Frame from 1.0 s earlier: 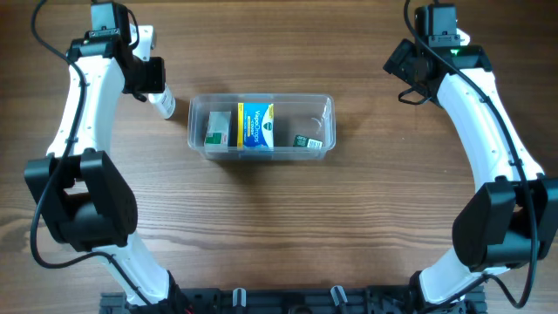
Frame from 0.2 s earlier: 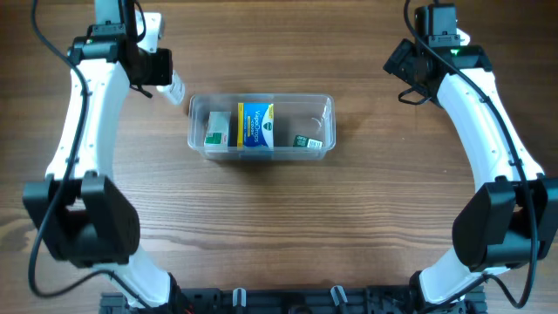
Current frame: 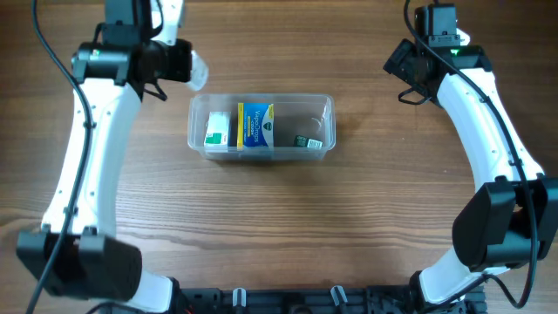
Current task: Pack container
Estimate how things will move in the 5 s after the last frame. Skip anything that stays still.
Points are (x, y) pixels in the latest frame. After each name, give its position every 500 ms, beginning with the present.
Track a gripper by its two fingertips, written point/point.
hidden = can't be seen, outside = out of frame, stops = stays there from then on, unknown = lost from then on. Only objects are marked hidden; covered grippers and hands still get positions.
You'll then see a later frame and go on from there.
small white bottle: (188, 66) (236, 84) (284, 101) (313, 112) stops
robot's left gripper: (179, 55)/(191, 57) (284, 82)/(296, 88) (306, 87)/(318, 93) (288, 89)/(327, 108) (212, 113)/(262, 134) (92, 255)/(150, 283) (124, 231)/(178, 251) (147, 170)/(198, 178) (148, 160)/(197, 166) (153, 165)/(200, 169) (153, 165)/(200, 169)

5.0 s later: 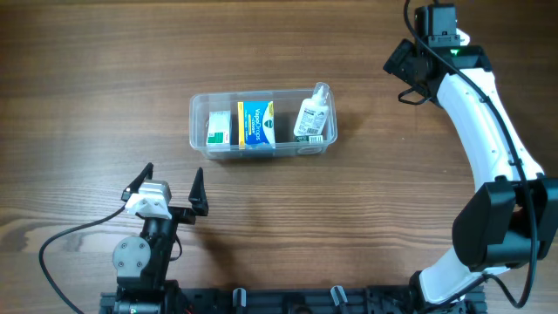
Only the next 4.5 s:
robot's right gripper: (399, 64)/(436, 88) (464, 41)/(504, 78) (445, 181)/(416, 211) (466, 157)/(456, 183) (440, 162)/(493, 171) (401, 158)/(457, 147) (390, 161)/(439, 152) (386, 165)/(434, 156) stops

